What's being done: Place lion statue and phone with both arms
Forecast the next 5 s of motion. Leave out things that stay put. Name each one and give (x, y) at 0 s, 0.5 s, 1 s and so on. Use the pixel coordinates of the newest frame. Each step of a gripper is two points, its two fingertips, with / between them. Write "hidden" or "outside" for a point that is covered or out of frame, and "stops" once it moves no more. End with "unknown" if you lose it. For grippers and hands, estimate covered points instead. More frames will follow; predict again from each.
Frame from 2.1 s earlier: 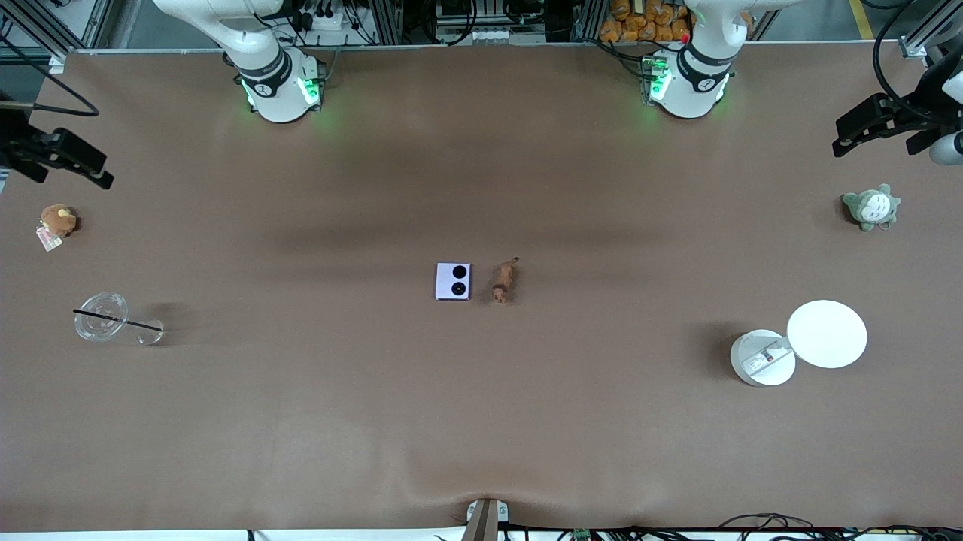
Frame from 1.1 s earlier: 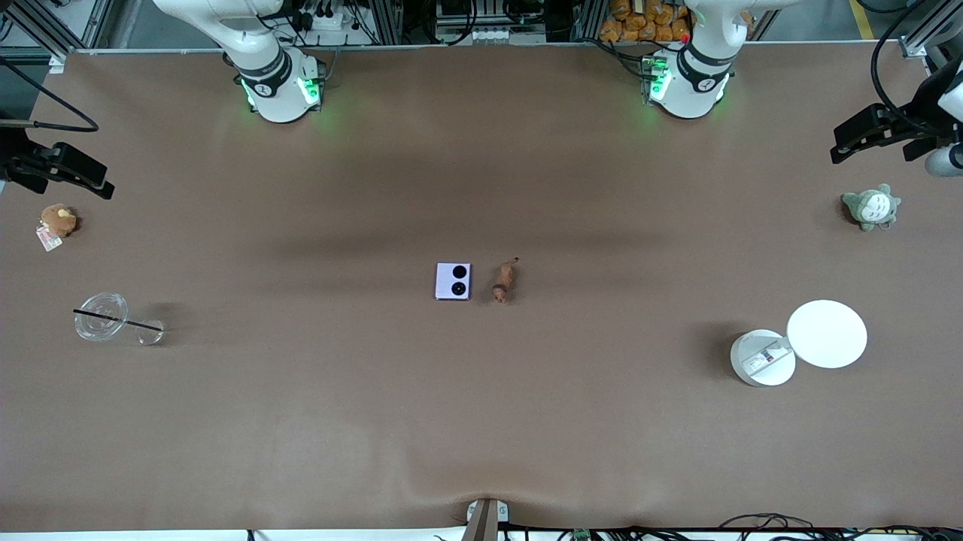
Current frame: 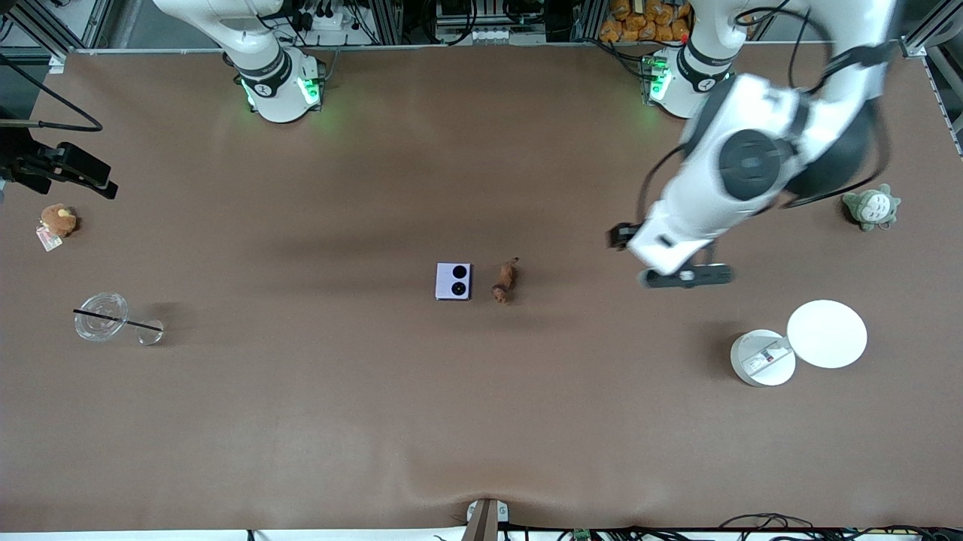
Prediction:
robot's left gripper: (617, 248)/(667, 245) (530, 255)/(576, 254) (486, 264)/(528, 270) (484, 279)/(524, 284) (493, 283)/(520, 287) (495, 285)/(517, 288) (517, 302)/(532, 303) (638, 326)/(654, 327) (682, 341)/(698, 344) (703, 352)/(718, 356) (704, 354)/(720, 358)
robot's right gripper: (53, 190)/(114, 194) (54, 189)/(115, 193) (58, 188)/(119, 192) (85, 204)/(143, 207) (143, 205)/(196, 207) (204, 216)/(254, 217) (246, 238)/(295, 237) (351, 266)/(396, 267) (408, 282)/(448, 285) (426, 282)/(464, 283) (432, 276)/(469, 277)

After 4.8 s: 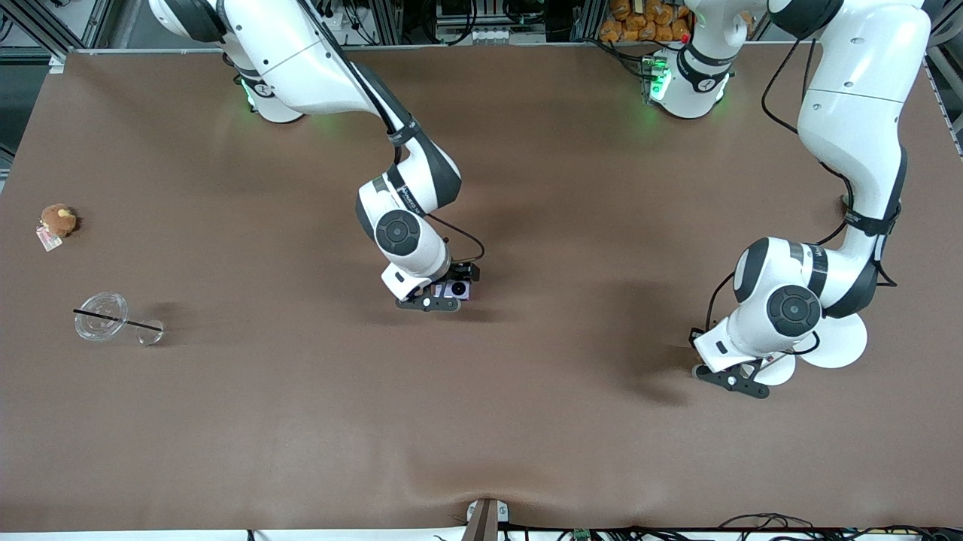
lavender flip phone: (453, 281) (453, 281) (453, 281) (427, 292) (349, 310) (277, 325) (208, 338) (204, 339) (208, 337) stops
robot's left gripper: (703, 353)/(718, 358) (707, 354)/(724, 359) (695, 351)/(737, 364) (690, 345)/(735, 360) (689, 322)/(739, 337) (716, 280)/(775, 286) (759, 233)/(825, 232) (819, 184)/(886, 179) (815, 173)/(879, 169) stops
robot's right gripper: (431, 277)/(468, 278) (436, 277)/(473, 277) (439, 278)/(472, 278) (413, 282)/(447, 285) (337, 301)/(372, 310) (236, 318)/(271, 328) (190, 335)/(224, 338) (185, 333)/(218, 336) (196, 329)/(228, 333) stops

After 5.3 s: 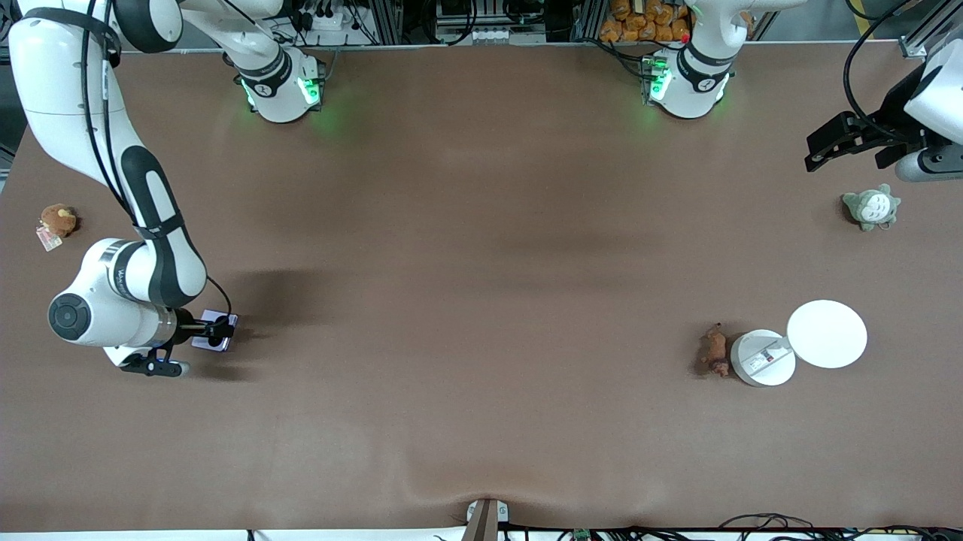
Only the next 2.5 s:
robot's right gripper: (193, 327)/(229, 331) (181, 330)/(219, 333) (134, 320)/(180, 320) (57, 255)/(113, 254) (11, 185)/(76, 188) (28, 175)/(92, 177)

